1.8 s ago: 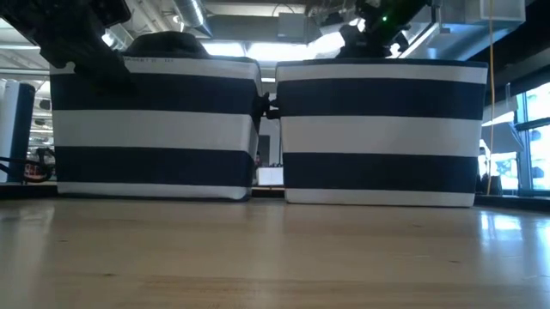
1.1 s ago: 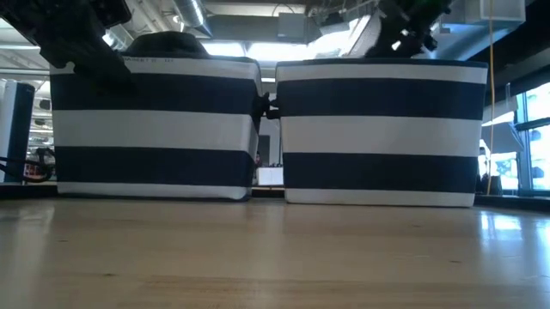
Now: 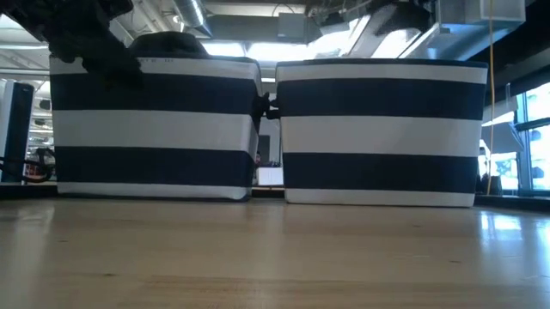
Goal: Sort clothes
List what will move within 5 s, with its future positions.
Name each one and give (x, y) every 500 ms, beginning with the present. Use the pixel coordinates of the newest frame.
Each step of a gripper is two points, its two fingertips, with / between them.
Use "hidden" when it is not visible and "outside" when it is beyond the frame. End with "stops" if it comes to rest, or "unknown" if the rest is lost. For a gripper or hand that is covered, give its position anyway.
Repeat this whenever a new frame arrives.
left gripper: (143, 79)/(112, 89) (148, 74)/(118, 88) (154, 68)/(124, 86) (151, 64)/(122, 88) (146, 61)/(118, 90) (141, 60)/(114, 93) (137, 66)/(110, 96) stops
right gripper: (376, 34)/(404, 31) (386, 21)/(409, 41) (396, 8)/(413, 51) (413, 21)/(427, 69) (432, 41)/(442, 89) (449, 58)/(456, 106) (458, 62)/(464, 107) stops

